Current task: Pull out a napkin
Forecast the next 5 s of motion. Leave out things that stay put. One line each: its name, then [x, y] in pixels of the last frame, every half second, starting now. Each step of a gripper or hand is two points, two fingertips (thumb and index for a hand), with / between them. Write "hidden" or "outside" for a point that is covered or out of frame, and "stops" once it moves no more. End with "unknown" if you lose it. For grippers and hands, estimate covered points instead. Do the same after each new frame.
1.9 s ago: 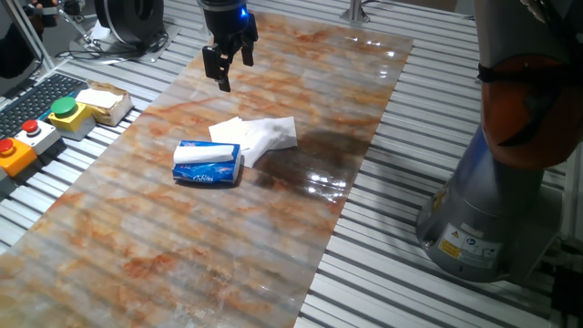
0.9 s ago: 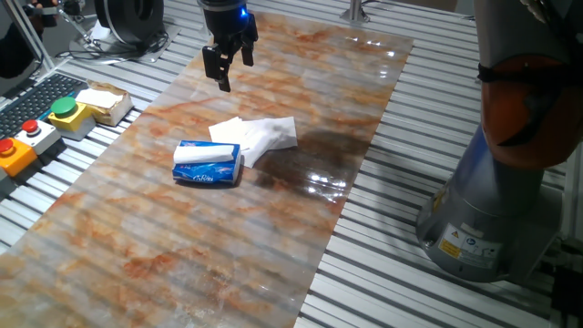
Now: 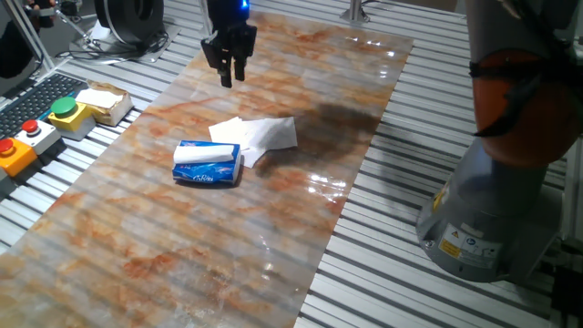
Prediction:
human hand: [38, 9]/[46, 4] [32, 11]/[42, 4] [34, 18]/[47, 8] [36, 19]/[50, 9] [36, 19]/[50, 10] [26, 14]/[37, 7] outside [20, 14]/[28, 6] [24, 18]/[34, 10] [29, 17]/[39, 7] [32, 16]/[42, 6]
gripper: [227, 85]/[239, 80] [217, 88]/[220, 86] [205, 101]/[214, 95] [207, 108]/[217, 101] [207, 111]/[217, 104] [204, 111]/[214, 105] [201, 113]/[218, 101] [200, 115]/[217, 103] [193, 134]/[210, 122] [194, 149]/[210, 137] [195, 154]/[211, 142]

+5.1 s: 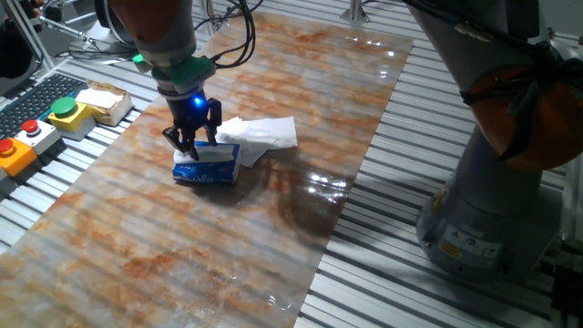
white napkin: [204, 154] [204, 154] [204, 154] [204, 151] [205, 141] [212, 127] [230, 101] [237, 108] [244, 137] stops
human hand: [32, 15]/[43, 5] [32, 18]/[43, 8] [30, 19]/[40, 9] [27, 16]/[37, 6] [18, 11]/[27, 5] outside outside outside outside outside [15, 87]/[26, 84]
gripper: [195, 155]/[211, 143] [196, 159]/[213, 147] [200, 158]/[210, 151] [204, 153]/[204, 153] [206, 138]/[206, 138] [210, 114]/[210, 114] [219, 83]/[219, 83] [228, 72]/[229, 70] [221, 80]/[224, 77] [217, 83]/[217, 83] [216, 87]/[216, 87]

